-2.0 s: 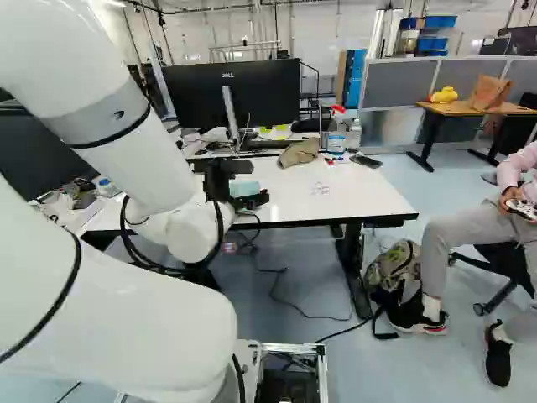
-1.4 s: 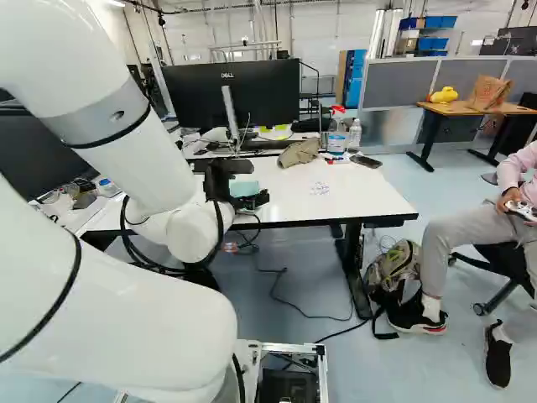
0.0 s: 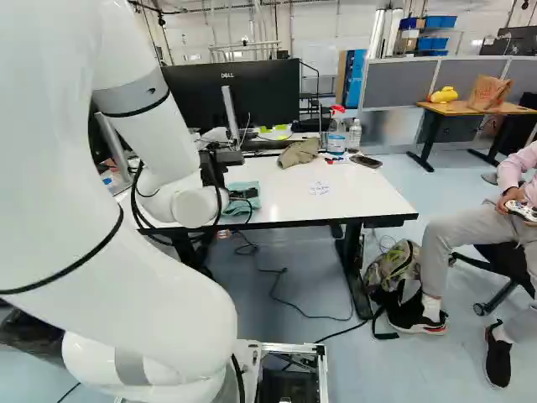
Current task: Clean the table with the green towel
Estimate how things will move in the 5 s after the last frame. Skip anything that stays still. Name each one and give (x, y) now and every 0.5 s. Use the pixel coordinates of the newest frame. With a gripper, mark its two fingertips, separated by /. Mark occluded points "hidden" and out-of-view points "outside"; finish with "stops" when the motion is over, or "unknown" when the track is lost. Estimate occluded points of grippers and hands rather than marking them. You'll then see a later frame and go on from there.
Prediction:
green towel: (241, 197) (241, 197) (241, 197) (241, 196) (240, 194) (233, 188) (219, 186) (206, 186) (192, 188) (185, 193) (183, 198)
robot's right gripper: (220, 195)/(255, 193) (225, 204)/(259, 203) (229, 203)/(259, 202) (242, 203)/(248, 203) (241, 198)/(247, 198) (233, 188)/(239, 188) (220, 186)/(226, 185) (207, 187)/(213, 186) (193, 189)/(199, 188) (184, 192)/(190, 191) (182, 198)/(188, 196)

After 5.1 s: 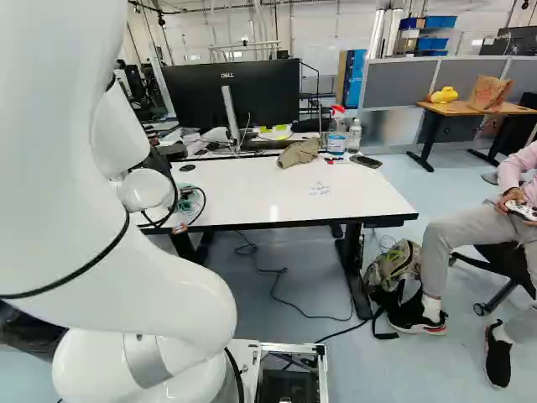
green towel: (183, 199) (182, 205) (182, 207) (183, 210) (188, 211) (195, 206) (200, 199) (196, 200) (191, 202) (186, 205) (188, 208)
robot's right gripper: (182, 199)/(188, 197) (184, 206)/(190, 204) (186, 212)/(192, 211) (182, 216)/(188, 214) (193, 216)/(199, 214) (201, 208)/(207, 207) (206, 200)/(212, 199) (202, 196)/(208, 195) (193, 202)/(198, 200) (187, 210)/(193, 208) (190, 214)/(196, 213)

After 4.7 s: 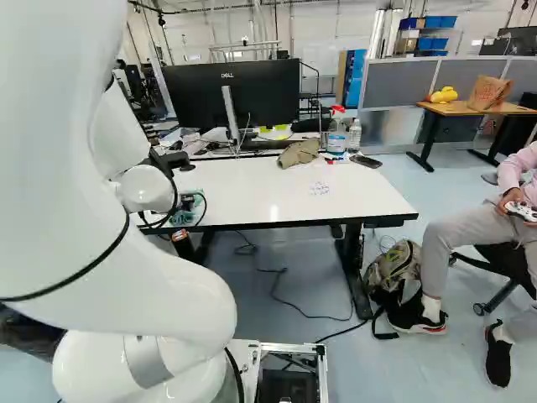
green towel: (185, 207) (190, 209) (197, 202) (199, 197) (199, 193) (193, 196) (187, 200) (191, 199) (197, 197) (208, 196) (221, 196)
robot's right gripper: (185, 213)/(191, 211) (196, 213)/(202, 211) (202, 205)/(208, 204) (207, 197)/(213, 196) (202, 194)/(208, 193) (190, 199)/(196, 198) (185, 204)/(190, 202) (188, 196)/(194, 194) (201, 196)/(206, 195) (213, 196)/(219, 196) (226, 197)/(232, 196)

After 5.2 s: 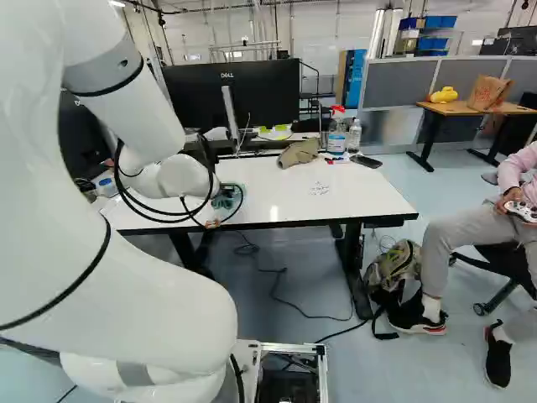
green towel: (226, 196) (222, 192) (211, 187) (198, 188) (185, 191) (176, 196) (176, 199) (178, 202) (180, 206) (180, 208) (185, 209)
robot's right gripper: (227, 197)/(233, 196) (226, 194)/(231, 193) (214, 186)/(220, 185) (201, 187)/(207, 186) (186, 190)/(192, 189) (177, 196)/(183, 195) (178, 199)/(184, 198) (181, 208)/(187, 206) (181, 209)/(188, 207) (182, 213)/(189, 211) (187, 215)/(194, 213)

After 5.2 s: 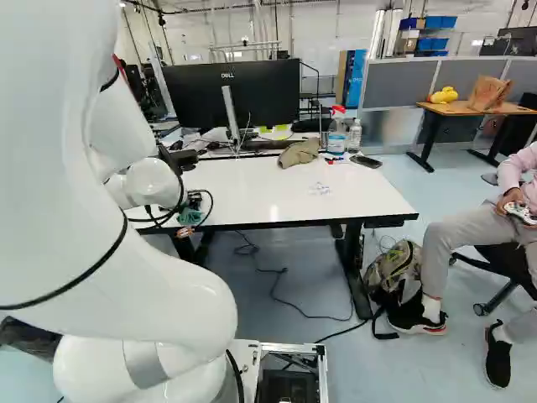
green towel: (188, 209) (190, 203) (193, 198) (187, 200) (179, 205) (181, 209) (187, 205) (193, 198) (197, 191) (190, 194) (183, 198)
robot's right gripper: (193, 213)/(199, 211) (201, 205)/(206, 204) (200, 198)/(206, 197) (189, 202)/(195, 201) (181, 210)/(187, 208) (182, 215)/(189, 213) (193, 208)/(199, 206) (199, 200)/(205, 199) (203, 193)/(208, 192) (193, 194)/(199, 193) (183, 201)/(188, 199)

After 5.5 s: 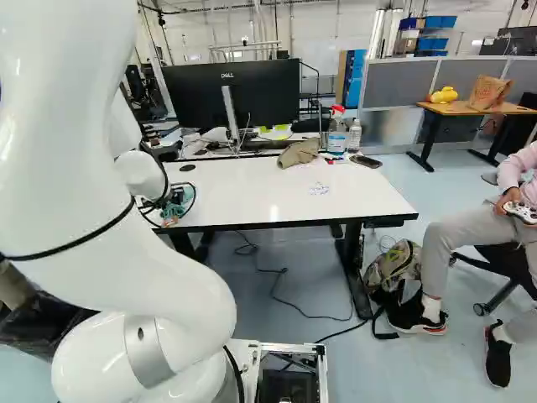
green towel: (175, 202) (176, 201) (188, 198) (201, 196) (212, 196) (223, 195) (221, 191) (209, 181) (198, 185) (187, 188) (179, 191)
robot's right gripper: (176, 208)/(182, 207) (178, 203)/(184, 202) (188, 196)/(194, 194) (201, 196)/(207, 195) (215, 196)/(221, 195) (226, 196)/(232, 195) (224, 189)/(230, 189) (212, 181)/(218, 180) (199, 181)/(205, 180) (184, 184)/(190, 183) (180, 193)/(186, 191)

